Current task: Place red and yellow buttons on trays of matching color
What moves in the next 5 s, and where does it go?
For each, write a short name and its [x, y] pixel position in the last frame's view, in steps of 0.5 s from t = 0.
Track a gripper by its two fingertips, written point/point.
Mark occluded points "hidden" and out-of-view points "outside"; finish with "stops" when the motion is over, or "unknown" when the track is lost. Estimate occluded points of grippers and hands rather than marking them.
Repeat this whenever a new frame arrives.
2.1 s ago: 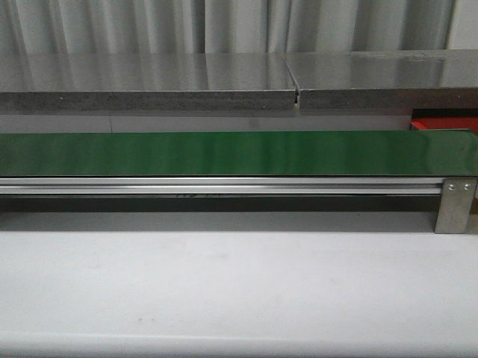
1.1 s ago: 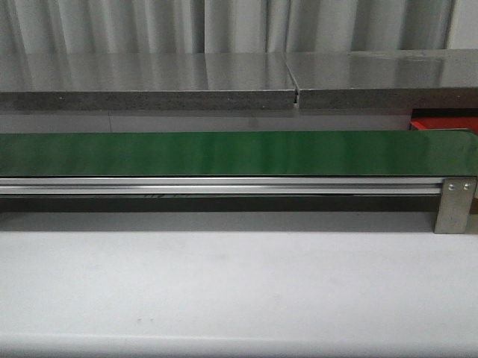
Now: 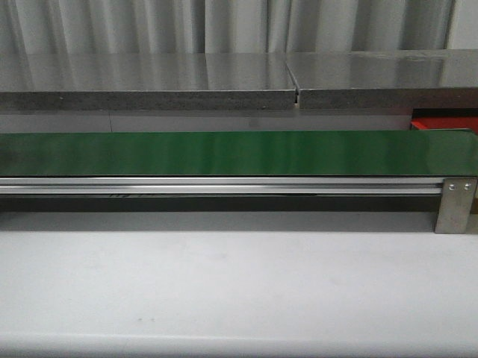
red push button: hidden hidden [1, 136] [5, 130] [13, 128] [25, 128] [40, 128] [54, 127] [67, 127] [80, 127] [95, 127]

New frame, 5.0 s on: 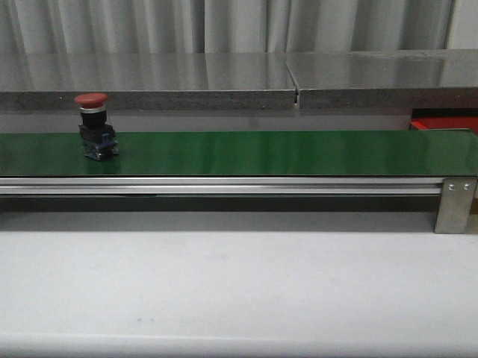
red push button: [96, 127] [112, 127] [127, 127] [138, 127] [153, 127] [169, 127] [183, 127] [196, 127] [212, 126] [228, 126] [244, 126]
yellow push button: hidden hidden hidden hidden hidden [1, 138] [7, 134] [12, 130] [24, 128] [38, 128] [53, 128]
robot's right gripper: outside outside outside outside outside outside outside outside [433, 46]/outside [293, 82]/[333, 77] [236, 100]/[274, 96]

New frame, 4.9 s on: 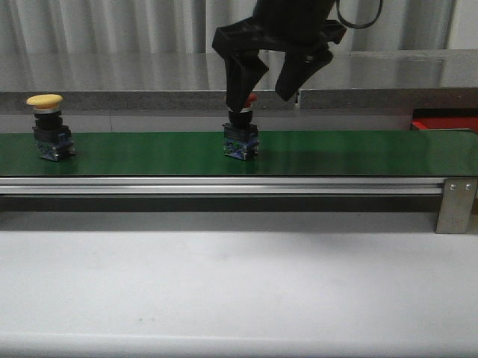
red push button: [241, 126] [277, 104] [356, 39] hidden hidden hidden hidden hidden hidden hidden hidden
yellow push button: [51, 128] [66, 128] [82, 128] [98, 128] [115, 128] [130, 128] [143, 128] [156, 128] [172, 128] [187, 127] [202, 127]
robot's right gripper: [241, 100]/[279, 95] [236, 107]/[261, 104] [283, 36]/[307, 36] outside outside outside outside [465, 20]/outside [305, 20]/[334, 25] [222, 80]/[251, 74] [223, 83]/[252, 75]

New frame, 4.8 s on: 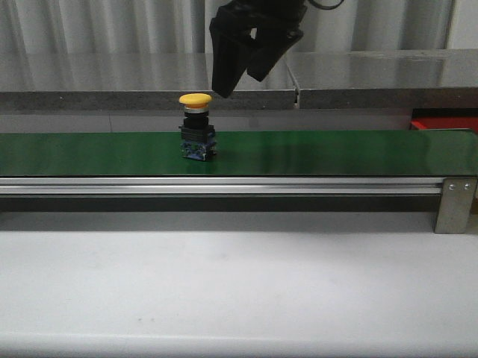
yellow push button: [197, 127] [214, 127] [231, 127] [247, 126] [263, 126] [278, 126] [294, 125] [311, 124] [320, 124] [394, 68] hidden
robot's right gripper: [222, 82]/[251, 75] [227, 84]/[257, 76] [241, 90]/[269, 80] [249, 94]/[276, 82] [264, 96]/[291, 86] [281, 95]/[307, 85] [288, 99]/[312, 90] [308, 102]/[328, 95] [309, 102]/[323, 97] [369, 43]/[386, 40] outside

